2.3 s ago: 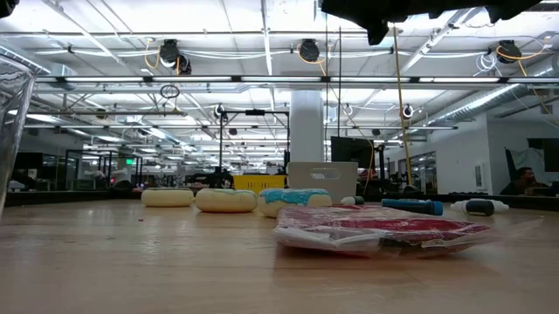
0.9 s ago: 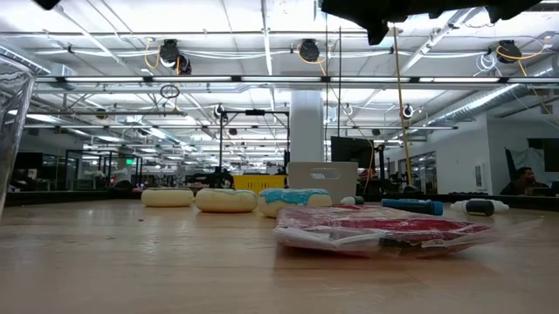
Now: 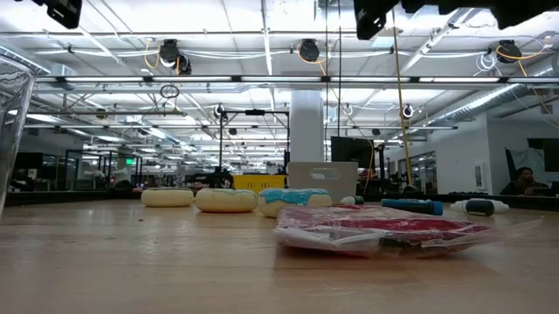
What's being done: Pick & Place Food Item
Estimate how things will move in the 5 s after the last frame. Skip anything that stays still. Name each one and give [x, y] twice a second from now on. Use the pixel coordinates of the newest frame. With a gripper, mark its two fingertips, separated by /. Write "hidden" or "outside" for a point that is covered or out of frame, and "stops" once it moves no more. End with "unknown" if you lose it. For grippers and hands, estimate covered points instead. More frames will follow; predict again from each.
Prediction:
red popcorn packet: [383, 230] [383, 230] [383, 230] [382, 222] [381, 213] [381, 206] [383, 204] [349, 145] [317, 139] [285, 212] [284, 217]
blue-frosted donut: [294, 203] [294, 203] [294, 203] [292, 200] [289, 197] [288, 193] [293, 189] [293, 197] [293, 202] stops
robot's left gripper: outside [96, 1]/outside [112, 21]/[107, 14] [112, 21]/[107, 14] [112, 21]/[107, 14] [112, 21]/[107, 14] [112, 21]/[107, 14] [112, 21]/[107, 14] [112, 21]/[107, 14] [113, 12]/[108, 5] [112, 12]/[107, 5]
robot's right gripper: outside [311, 53]/[304, 72] [356, 186]/[349, 181] [385, 187]/[376, 194] [452, 212]/[429, 225] [445, 243]/[436, 238] [452, 249]/[447, 244] [404, 211]/[404, 211] outside outside outside/[285, 11]

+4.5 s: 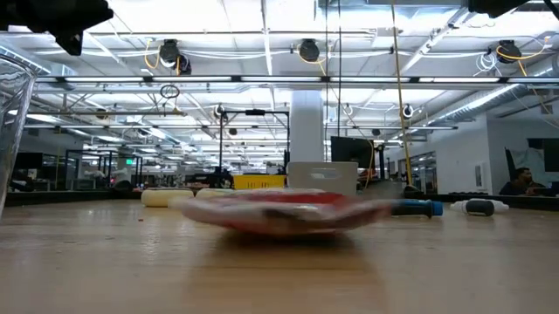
red popcorn packet: [285, 212] [284, 217] [284, 223] [284, 227] [285, 225] [304, 175] [275, 113] [221, 159] [175, 269] [186, 192] [197, 116]
robot's right gripper: outside outside/[285, 11] [355, 171]/[312, 138] [364, 250]/[311, 218] [339, 239]/[336, 237] [318, 150]/[318, 150] outside outside [362, 166]/[302, 159] [253, 262]/[234, 210] [236, 233]/[236, 232]

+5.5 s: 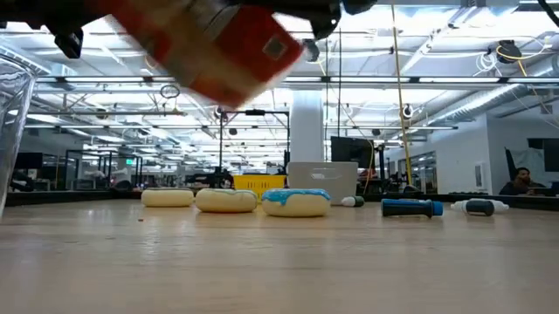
red popcorn packet: [208, 39] [255, 30] [264, 41] [258, 57] [258, 67] [258, 70] [259, 70] [250, 69] [210, 47] [146, 29] [82, 39]
robot's left gripper: [113, 7]/outside [123, 8]/outside [184, 32]/[178, 17] [221, 7]/outside [244, 22]/[226, 14] [248, 2]/outside [244, 0]/outside [244, 9]/[244, 9] outside outside outside
robot's right gripper: outside outside [286, 28]/[286, 28] [284, 58]/[284, 58] [284, 57]/[284, 57] [284, 60]/[284, 60] [284, 60]/[284, 60] [284, 60]/[284, 60] [291, 28]/[284, 42] [291, 40]/[283, 57] [291, 45]/[284, 61]

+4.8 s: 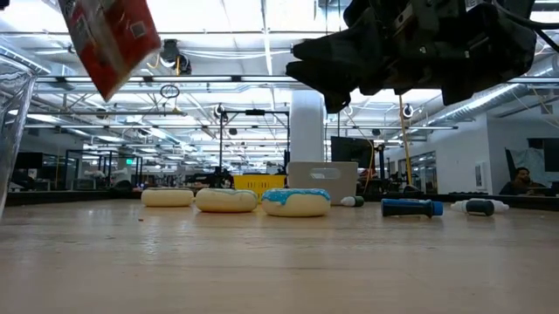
red popcorn packet: [107, 32] [45, 48] [16, 55] [9, 55] [7, 55] hidden hidden hidden hidden hidden hidden

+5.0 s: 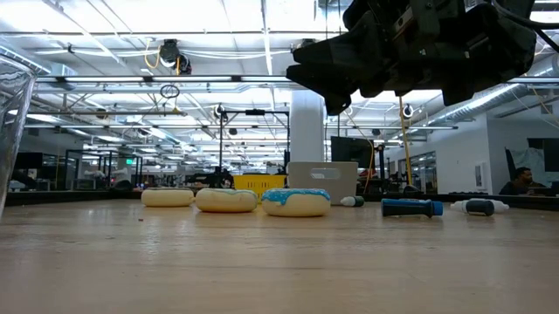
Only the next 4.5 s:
robot's left gripper: outside outside outside outside outside outside [128, 2]/outside [133, 44]/[131, 42] [143, 74]/[141, 73] [148, 88]/[147, 87]
robot's right gripper: [291, 48]/[284, 64] [291, 48]/[284, 64] [291, 50]/[284, 65] [291, 50]/[284, 65] [291, 53]/[284, 68] [289, 55]/[283, 70] [287, 57]/[282, 74] [287, 58]/[282, 74] stops

